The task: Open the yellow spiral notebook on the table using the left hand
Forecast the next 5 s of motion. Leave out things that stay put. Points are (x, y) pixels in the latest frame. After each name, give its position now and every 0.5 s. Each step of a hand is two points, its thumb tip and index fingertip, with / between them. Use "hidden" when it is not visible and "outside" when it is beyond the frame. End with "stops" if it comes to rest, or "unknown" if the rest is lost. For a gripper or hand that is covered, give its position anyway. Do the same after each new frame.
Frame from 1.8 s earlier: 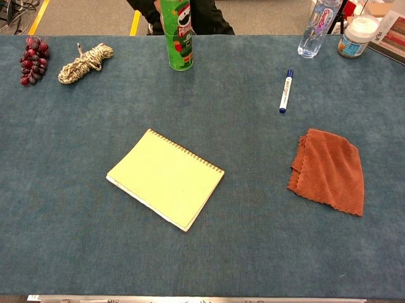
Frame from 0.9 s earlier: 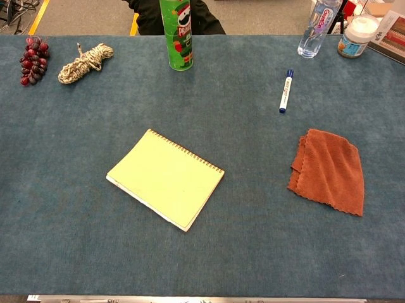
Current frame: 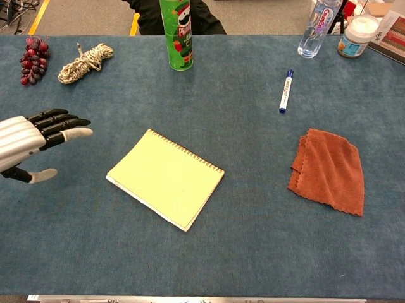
yellow spiral notebook: (166, 178) (166, 178) (168, 178) (177, 175) (185, 172) (186, 171) (186, 171) (186, 171) (186, 171) (178, 171) (160, 167)
left robot hand: (56, 171)/(92, 132) (86, 179)/(124, 144) (111, 182)/(149, 150) (125, 173)/(160, 138) (111, 143)/(139, 100) (54, 131)/(71, 77) (12, 137)/(21, 76) outside outside outside outside
right robot hand: outside outside outside outside outside (335, 150)/(307, 117) (309, 160)/(266, 120) (273, 173)/(220, 134) (250, 179)/(196, 147) (232, 181)/(175, 153) (204, 181)/(147, 151)

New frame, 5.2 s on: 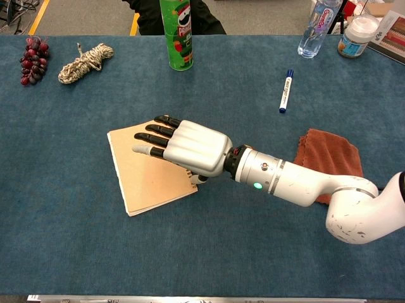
yellow spiral notebook: (151, 165) (151, 165) (151, 165) (151, 165) (151, 165) (151, 165) (153, 165) (164, 163) (172, 162) (174, 162) (160, 160)
left robot hand: outside (0, 138)/(15, 85) (33, 143)/(57, 106) (79, 152)/(108, 130) (103, 162)/(137, 132) (106, 166)/(141, 139) (118, 169)/(151, 141) (129, 166)/(160, 137) (140, 161)/(165, 134) (151, 152)/(166, 147) (139, 143)/(148, 147)
right robot hand: (190, 180)/(133, 148) (226, 149)/(172, 103) (315, 105)/(281, 38) (386, 86)/(375, 3) (403, 98)/(396, 13) outside outside outside outside outside outside

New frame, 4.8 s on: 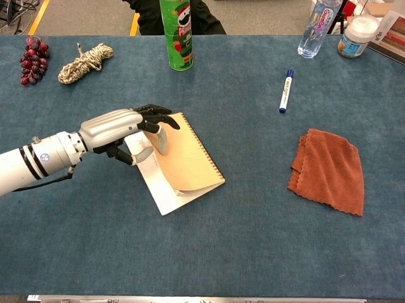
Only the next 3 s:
yellow spiral notebook: (173, 163) (140, 157) (94, 158) (105, 169) (120, 168) (135, 170) (135, 170)
left robot hand: (153, 149)/(163, 153) (118, 133)/(127, 138) (79, 128)/(87, 134) (123, 138)/(132, 144) (159, 136)/(175, 140) (171, 129)/(196, 118) (116, 105)/(141, 87)

